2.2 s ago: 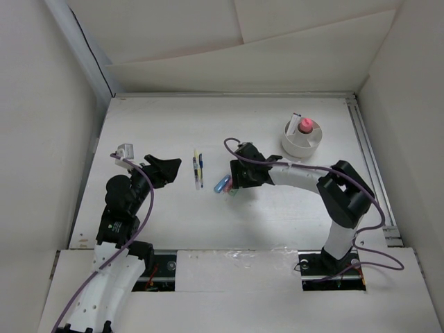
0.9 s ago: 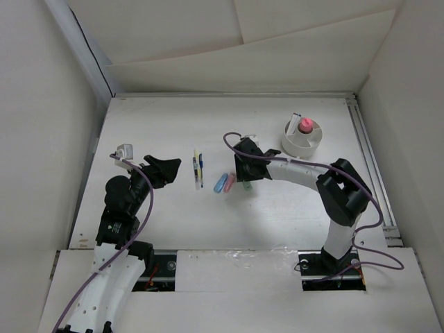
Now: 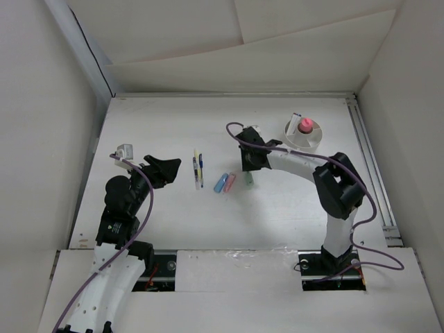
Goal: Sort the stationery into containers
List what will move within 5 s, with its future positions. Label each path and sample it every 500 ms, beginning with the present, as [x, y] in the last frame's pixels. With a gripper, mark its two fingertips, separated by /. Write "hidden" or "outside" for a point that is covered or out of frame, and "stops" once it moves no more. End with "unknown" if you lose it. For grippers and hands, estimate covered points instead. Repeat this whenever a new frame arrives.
green correction tape: [248, 174] [309, 99] [323, 105] [320, 113] hidden hidden hidden [316, 127] hidden [316, 127] [316, 127]
right gripper: [244, 171]/[251, 170] [308, 92]/[314, 96] [321, 98]/[327, 103] [314, 111]/[320, 114] [307, 116]/[313, 119] [307, 118]/[314, 121] [307, 116]/[317, 121] [297, 115]/[307, 120] [263, 138]/[273, 141] [224, 184]/[234, 182] [226, 183]/[235, 182]

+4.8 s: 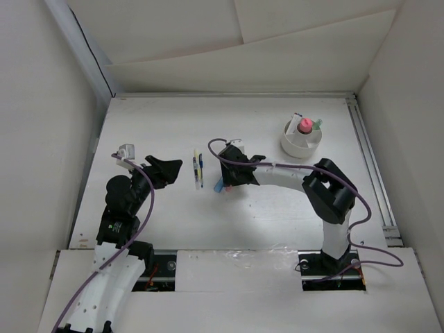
pink correction tape: [230, 182] [232, 181] [234, 180] [234, 180] [233, 178] [240, 160] [279, 134] [304, 133] [313, 135] [310, 138] [309, 139]
right gripper: [225, 186]/[234, 185] [227, 180]/[237, 179] [229, 177]/[238, 177] [230, 177]/[238, 176] [230, 174]/[237, 174] [237, 156]/[244, 157] [277, 129]/[284, 132] [301, 129]/[307, 132] [308, 130]/[314, 132] [304, 132]/[311, 133] [302, 133]/[309, 133]

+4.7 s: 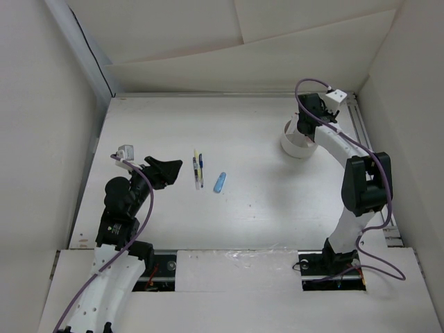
blue correction tape: [220, 182] [220, 182] [220, 182] [220, 182] [220, 182] [221, 183] [227, 184] [232, 187] [233, 187] [237, 187] [254, 161]
right gripper: [302, 133]/[309, 133] [302, 133]/[309, 133] [303, 131]/[312, 133] [299, 130]/[310, 134] [258, 143]/[267, 147] [218, 182]/[228, 181] [217, 182]/[229, 180] [218, 181]/[229, 180] [220, 185]/[232, 182] [230, 182]/[238, 180] [248, 156]/[256, 156]

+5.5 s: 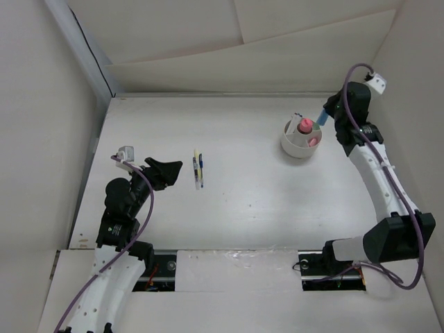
blue correction tape: [324, 115] [327, 125] [320, 131] hidden hidden hidden [316, 139] stops
blue-capped pen: [201, 171] [201, 171] [201, 171] [201, 171] [201, 171] [201, 171] [201, 171] [202, 171] [204, 171] [209, 168] [219, 165]
right gripper: [323, 106]/[330, 111] [326, 120]/[331, 125] [315, 128]/[321, 132] [310, 133]/[317, 137] [293, 139]/[300, 142] [251, 148]/[260, 149] [214, 156]/[223, 157] [199, 164]/[207, 163] [200, 164]/[207, 164] [205, 162]/[210, 161] [215, 158]/[220, 157]

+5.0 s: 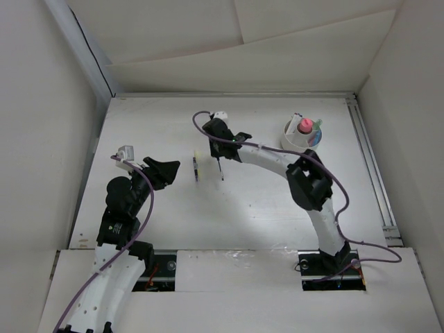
blue-capped pen: [219, 164] [283, 115] hidden [299, 113] [300, 117] [298, 125] [292, 134] [290, 136] stops
right gripper: [215, 157]/[220, 157] [284, 108]/[288, 110] [295, 106]/[299, 108] [301, 104]/[307, 106] [300, 106]/[306, 108] [300, 112]/[305, 113] [287, 119]/[294, 116] [239, 120]/[249, 118] [199, 140]/[208, 140] [189, 160]/[199, 158] [192, 158]/[200, 156]

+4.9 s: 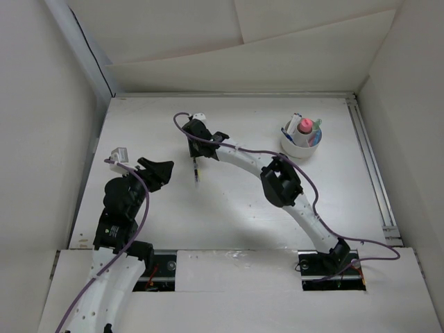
yellow highlighter pen: [198, 165] [198, 165] [216, 163] [236, 148] hidden [300, 124] [298, 130] [296, 133] [292, 135] stops
right gripper: [191, 157]/[201, 156] [194, 158]/[200, 157] [213, 154]/[218, 154] [257, 129]/[262, 130] [298, 108]/[303, 110] [304, 103]/[310, 105] [303, 107]/[308, 108] [296, 116]/[303, 114] [272, 114]/[281, 115] [217, 141]/[227, 141] [187, 165]/[197, 163]

